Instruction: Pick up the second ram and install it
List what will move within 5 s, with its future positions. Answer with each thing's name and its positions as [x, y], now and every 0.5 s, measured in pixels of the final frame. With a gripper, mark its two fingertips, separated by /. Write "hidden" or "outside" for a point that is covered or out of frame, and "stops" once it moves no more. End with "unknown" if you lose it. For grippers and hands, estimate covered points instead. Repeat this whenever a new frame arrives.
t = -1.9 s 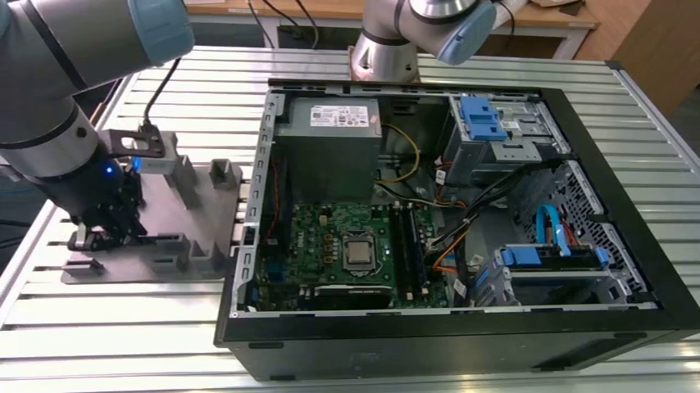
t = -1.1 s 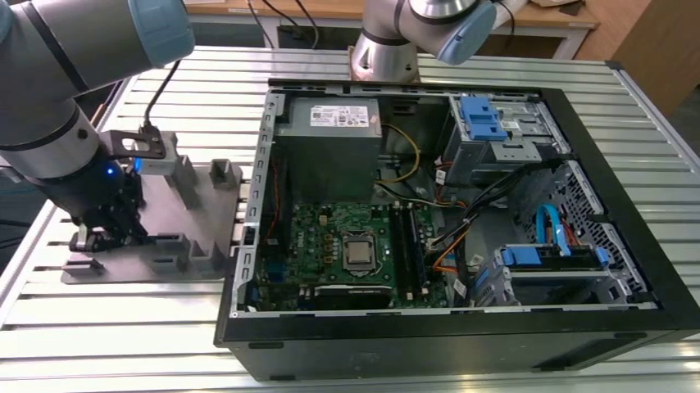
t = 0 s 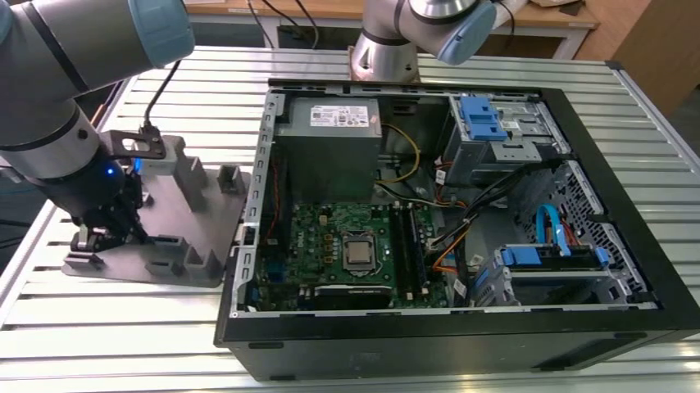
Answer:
green RAM stick: [132, 242] [132, 242] [131, 240] [126, 233] [121, 227] [117, 221] [114, 217] [112, 215] [110, 212] [108, 209] [105, 206]
gripper: [138, 241]/[138, 241] [138, 241]/[138, 241] [138, 240]/[138, 241] [133, 235]/[133, 235] [128, 228]/[128, 229] [124, 223]/[123, 223] [121, 219]/[120, 220] [118, 216]/[118, 216] [116, 213]/[116, 214] [114, 211]/[114, 212] [112, 208]/[111, 209]

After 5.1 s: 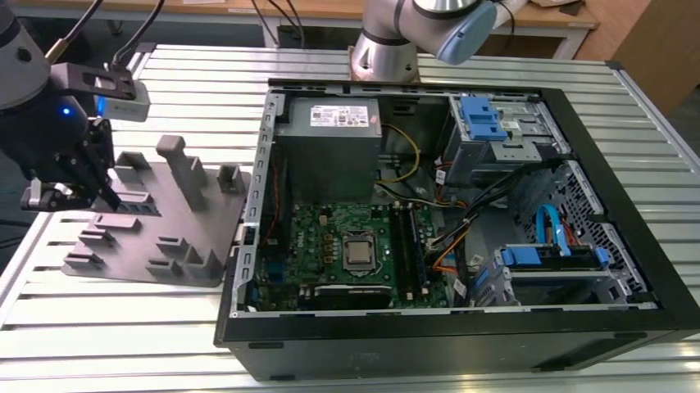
green RAM stick: [105, 205] [102, 202] [100, 199] [97, 196] [93, 192] [90, 188] [87, 185] [84, 181] [81, 177] [77, 173] [73, 169]
gripper: [111, 207]/[111, 208] [108, 204]/[108, 205] [106, 201]/[105, 201] [103, 197]/[102, 197] [100, 193]/[99, 194] [97, 190]/[97, 191] [95, 187]/[94, 188] [91, 183]/[91, 184] [88, 179]/[88, 180] [85, 176]/[85, 176] [82, 171]/[81, 172]

